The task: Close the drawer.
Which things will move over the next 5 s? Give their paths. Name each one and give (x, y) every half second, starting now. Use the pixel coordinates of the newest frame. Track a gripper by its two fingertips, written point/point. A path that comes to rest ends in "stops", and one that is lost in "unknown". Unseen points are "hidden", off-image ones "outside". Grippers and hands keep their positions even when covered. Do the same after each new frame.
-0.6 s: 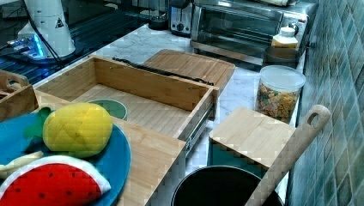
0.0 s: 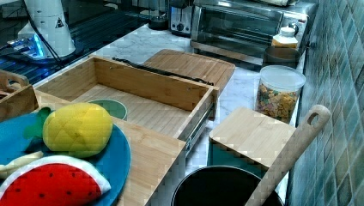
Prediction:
wooden drawer with black handle: (131, 104) (131, 104) (131, 104) (131, 104) (131, 104) (131, 104) (131, 104) (126, 108) (119, 113) (109, 121) (92, 135)
black robot gripper: outside outside (195, 19)/(197, 17) (190, 33)/(192, 31) (183, 56)/(185, 54) (176, 75)/(179, 73) (174, 76)/(177, 74) (169, 80)/(172, 77) (163, 84)/(165, 82) (155, 91)/(158, 89) (142, 106)/(145, 103)

